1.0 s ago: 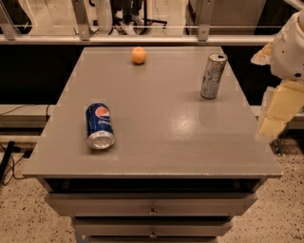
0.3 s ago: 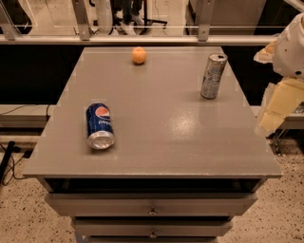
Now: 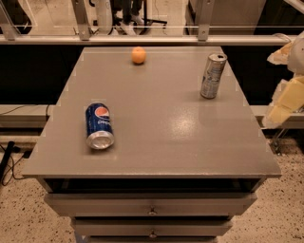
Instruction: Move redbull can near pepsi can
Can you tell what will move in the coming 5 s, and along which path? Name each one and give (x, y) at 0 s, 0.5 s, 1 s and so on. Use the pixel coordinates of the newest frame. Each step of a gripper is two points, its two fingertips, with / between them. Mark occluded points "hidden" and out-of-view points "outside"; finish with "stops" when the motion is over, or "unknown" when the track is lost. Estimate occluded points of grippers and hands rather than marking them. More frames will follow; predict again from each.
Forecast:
slim silver Red Bull can: (213, 76) (213, 76) (213, 76) (213, 76) (213, 76) (213, 76) (213, 76) (214, 74) (216, 68) (206, 70) (185, 76)
robot gripper with yellow fingers: (266, 125)/(269, 59) (267, 112)/(276, 62) (262, 103)/(275, 63) (254, 97)/(269, 62) (238, 90)/(256, 64) (214, 84)/(234, 63) (205, 80)/(222, 64) (202, 74)/(214, 63) (205, 66)/(213, 58) (196, 69)/(204, 59) (175, 75)/(183, 64)

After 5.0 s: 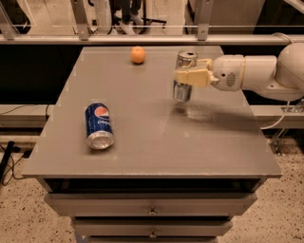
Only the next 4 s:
slim silver Red Bull can: (185, 76) (160, 84) (137, 91) (129, 100) (126, 110) (124, 111) (122, 112) stops
robot gripper with yellow fingers: (175, 75)/(183, 64) (149, 83)/(157, 70) (125, 93)/(134, 77) (118, 103)/(127, 86) (114, 111)/(123, 94) (115, 117)/(123, 94) (116, 129)/(122, 94) (138, 117)/(144, 75) (159, 106)/(166, 57)

